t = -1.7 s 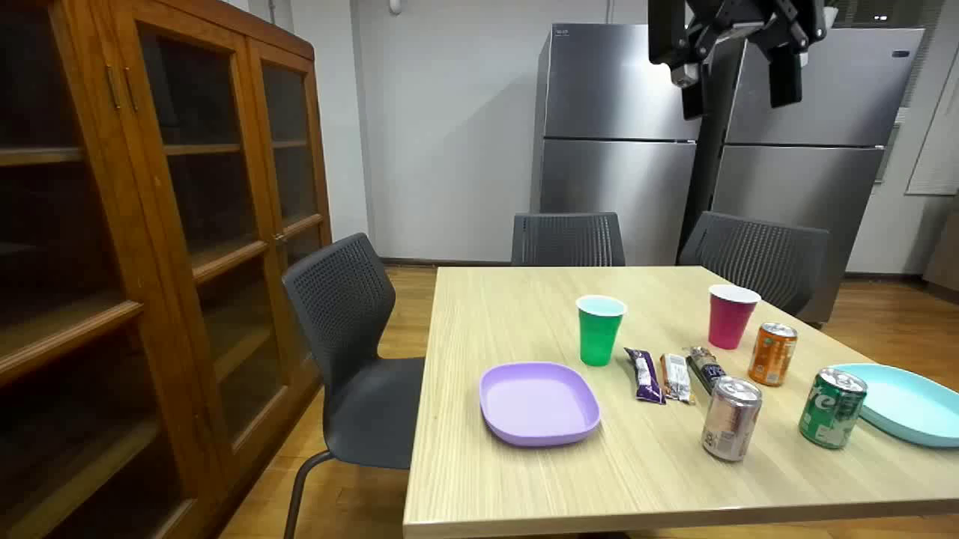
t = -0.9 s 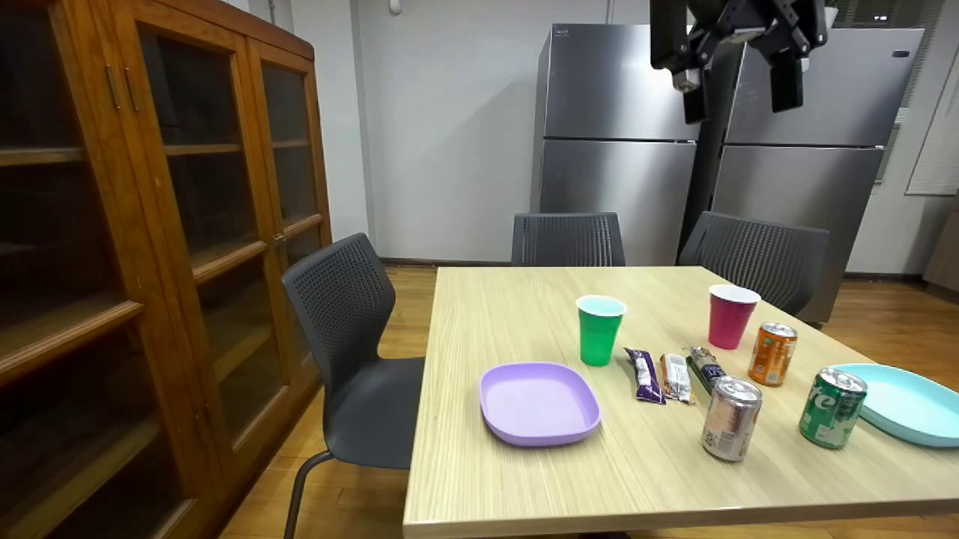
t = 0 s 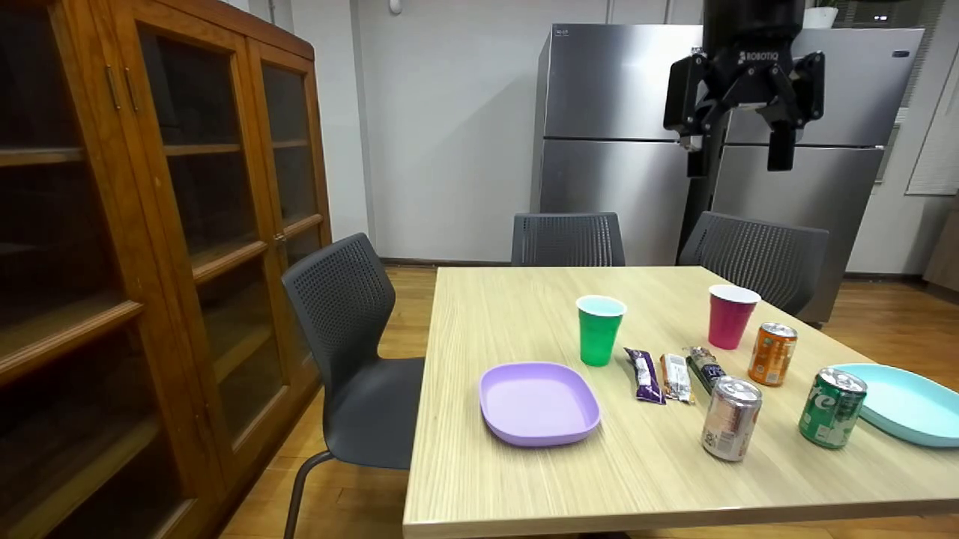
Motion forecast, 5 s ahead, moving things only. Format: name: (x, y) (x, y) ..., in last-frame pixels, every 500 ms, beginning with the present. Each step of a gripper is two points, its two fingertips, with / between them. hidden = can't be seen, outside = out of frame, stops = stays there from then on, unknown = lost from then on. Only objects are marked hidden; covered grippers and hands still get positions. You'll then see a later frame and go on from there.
gripper: (774, 170)/(703, 177) (759, 208)/(692, 214) (758, 245)/(693, 249) (766, 281)/(702, 284) (768, 307)/(704, 309) (769, 308)/(704, 311) (772, 326)/(708, 328) (772, 354)/(709, 356) (771, 377)/(710, 379) (772, 390)/(711, 393) (772, 398)/(711, 401)

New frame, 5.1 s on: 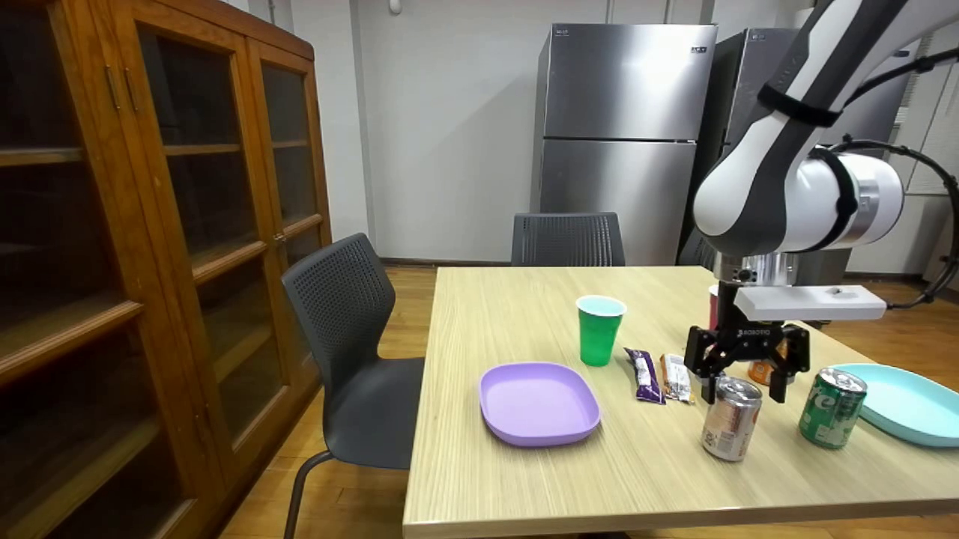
silver soda can: (731, 419) (731, 419) (716, 412) (674, 384) (621, 369) (567, 356) (533, 357) (516, 359) stops
gripper: (772, 398)/(711, 402) (757, 406)/(716, 409) (741, 398)/(702, 402) (697, 371)/(660, 377) (640, 349)/(604, 357) (586, 342)/(551, 350) (549, 345)/(515, 354) (532, 345)/(500, 354) (529, 349)/(497, 359) (534, 335)/(487, 348) (537, 320)/(490, 331)

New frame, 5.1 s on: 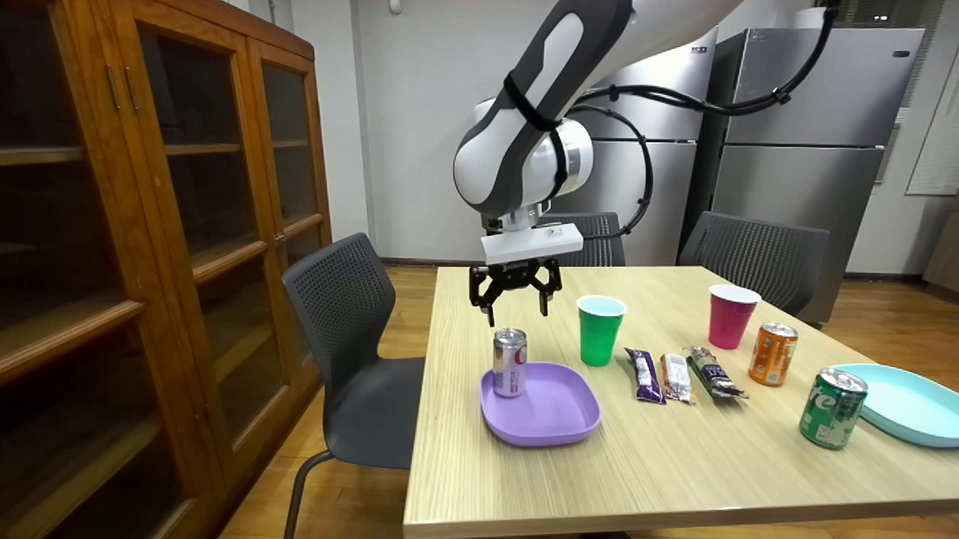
gripper: (541, 313)/(494, 324) (579, 294)/(530, 302) (647, 296)/(595, 300) (725, 304)/(668, 307) (789, 319)/(726, 320) (839, 340)/(769, 336) (865, 357)/(791, 347) (877, 381)/(800, 369) (882, 397)/(805, 385) (872, 402)/(805, 392) (855, 398)/(806, 390)

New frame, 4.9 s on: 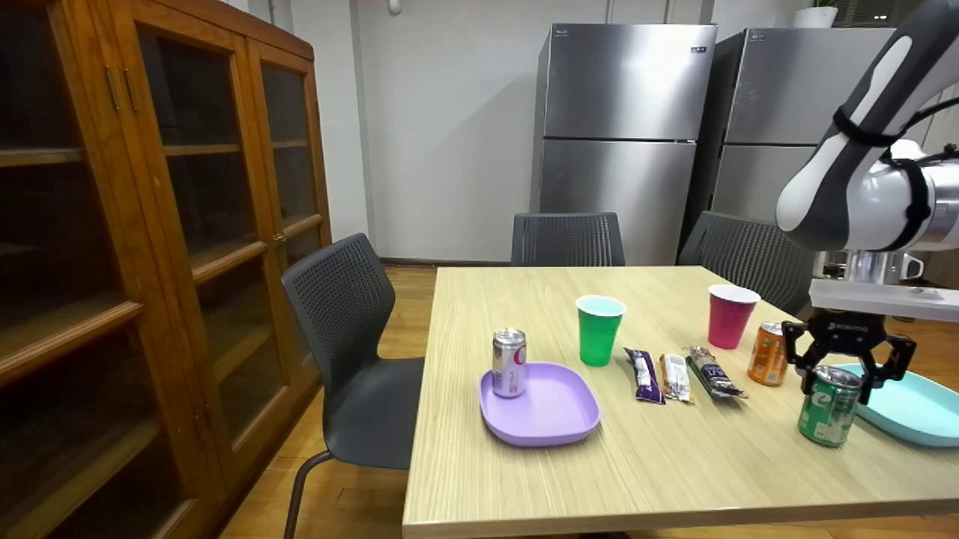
green soda can: (830, 406) (782, 379) (733, 352) (685, 355) (637, 363) (590, 370) (556, 377) (533, 381) (522, 386) stops
gripper: (859, 401)/(809, 393) (822, 370)/(776, 364) (761, 343)/(719, 340) (694, 345)/(653, 344) (644, 351)/(605, 353) (611, 359)/(572, 364) (575, 365)/(538, 372) (552, 369)/(516, 378) (542, 372)/(507, 380) (538, 375)/(503, 384) (543, 359)/(491, 371)

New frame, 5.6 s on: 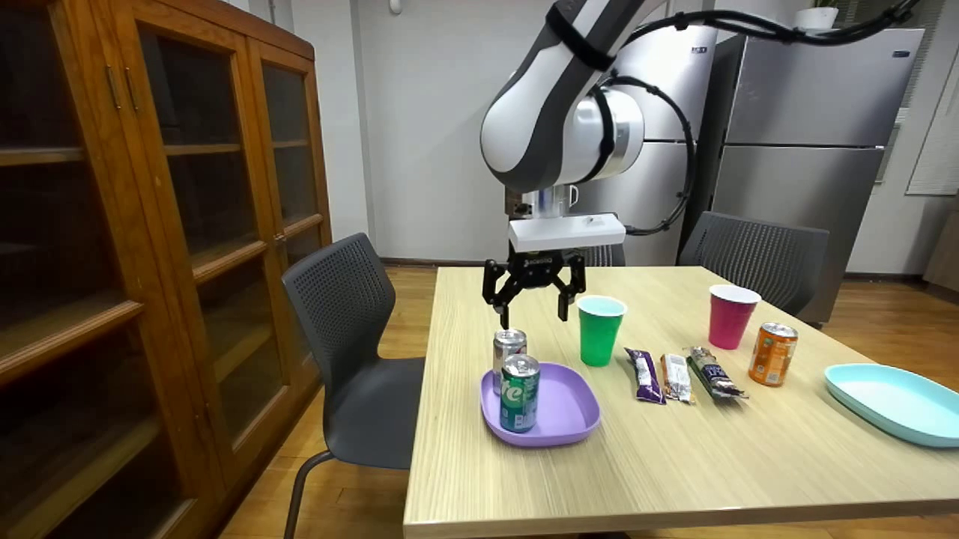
gripper: (558, 318)/(506, 327) (617, 295)/(565, 301) (688, 285)/(633, 288) (749, 284)/(691, 285) (797, 287)/(734, 287) (824, 296)/(760, 296) (825, 310)/(763, 308) (813, 326)/(754, 321) (805, 336)/(749, 332) (796, 345)/(755, 342) (785, 334)/(747, 331)

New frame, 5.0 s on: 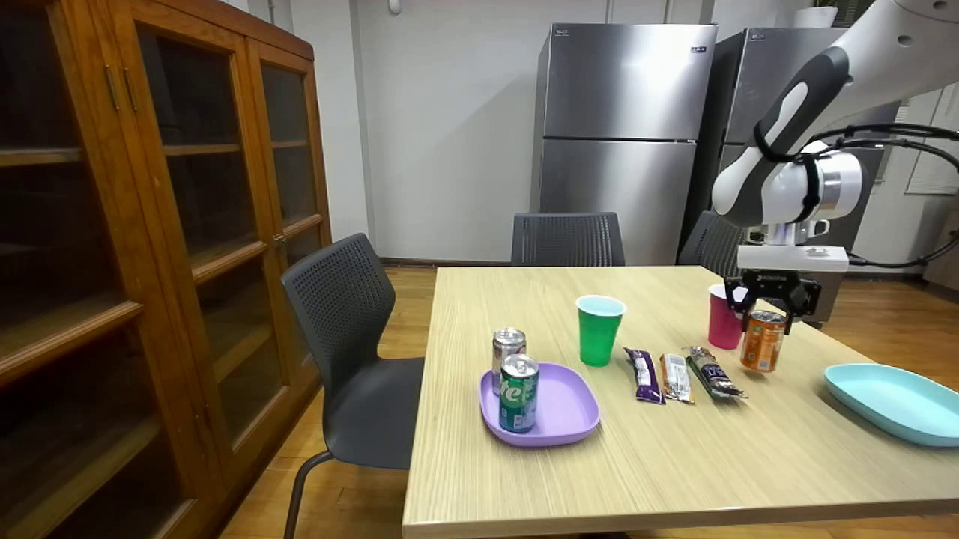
orange soda can: (763, 341) (742, 325) (717, 320) (676, 331) (631, 342) (601, 352) (580, 359) (566, 367) (560, 371) stops
gripper: (785, 334)/(747, 331) (765, 308)/(728, 307) (739, 308)/(700, 309) (696, 318)/(658, 321) (647, 328)/(610, 333) (618, 338)/(581, 343) (597, 344)/(562, 349) (583, 352)/(548, 358) (577, 355)/(543, 361) (579, 347)/(532, 355) (583, 317)/(534, 323)

